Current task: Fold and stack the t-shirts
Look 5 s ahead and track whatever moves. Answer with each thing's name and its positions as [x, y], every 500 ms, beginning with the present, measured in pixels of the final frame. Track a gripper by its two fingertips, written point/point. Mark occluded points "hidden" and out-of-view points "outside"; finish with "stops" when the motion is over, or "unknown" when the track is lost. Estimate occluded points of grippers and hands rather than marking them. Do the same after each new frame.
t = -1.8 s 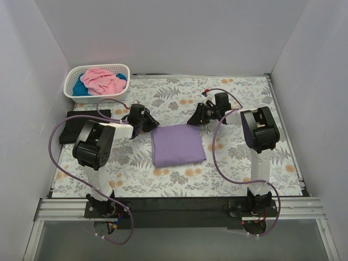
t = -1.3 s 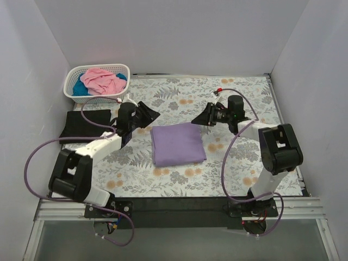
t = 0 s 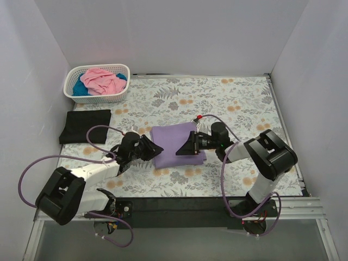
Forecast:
robot's left gripper: [161, 151]/[163, 149] [157, 161]/[160, 158] [160, 161]/[162, 158] [156, 164]/[159, 161] [126, 136]/[138, 127] [110, 142]/[127, 131] [108, 142]/[124, 131] [110, 142]/[126, 131] [111, 143]/[127, 131] [117, 143]/[132, 132] [134, 152]/[145, 139]
robot's right gripper: [176, 153]/[177, 153] [173, 159]/[174, 160] [185, 155]/[186, 156] [191, 160]/[193, 161] [175, 149]/[182, 146] [154, 167]/[167, 155] [152, 170]/[163, 156] [153, 170]/[159, 161] [156, 168]/[158, 164] [159, 165]/[159, 165] [161, 158]/[161, 158]

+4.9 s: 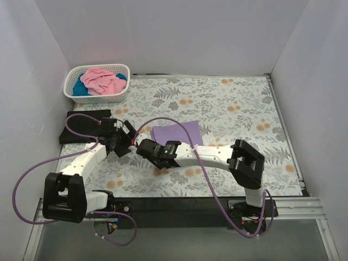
purple folded t-shirt: [178, 145] [178, 144] [177, 144] [175, 144] [165, 142] [142, 135] [127, 130] [114, 126] [101, 121] [89, 119] [83, 121]
robot's left gripper: [131, 150]/[143, 138] [146, 155]/[155, 140] [158, 153]/[163, 145] [158, 150]/[159, 149] [143, 142]/[144, 142] [118, 131]/[119, 131] [99, 122]/[101, 122] [89, 111]/[91, 111] [82, 107]/[83, 107] [70, 110]/[71, 110] [60, 117]/[62, 116]
robot's right gripper: [160, 159]/[160, 159] [162, 160]/[162, 160] [162, 161]/[162, 161] [160, 165]/[166, 159] [193, 147]/[209, 141] [211, 152]/[228, 149] [209, 149]/[226, 148] [209, 149]/[225, 148] [208, 149]/[225, 147] stops

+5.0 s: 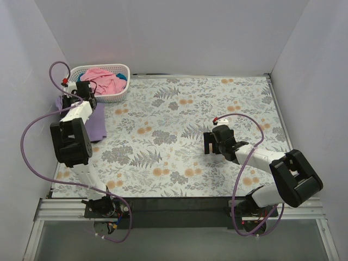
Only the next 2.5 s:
robot's left gripper: [61, 116]/[62, 116] [53, 120]/[64, 115] [101, 109]/[119, 102] [86, 121]/[105, 110] [72, 148]/[87, 136] [77, 147]/[92, 135]
robot's right gripper: [207, 147]/[223, 146] [207, 147]/[223, 145] [209, 143]/[226, 142] [236, 127]/[256, 129] [252, 136]/[272, 140] [252, 137]/[272, 140]

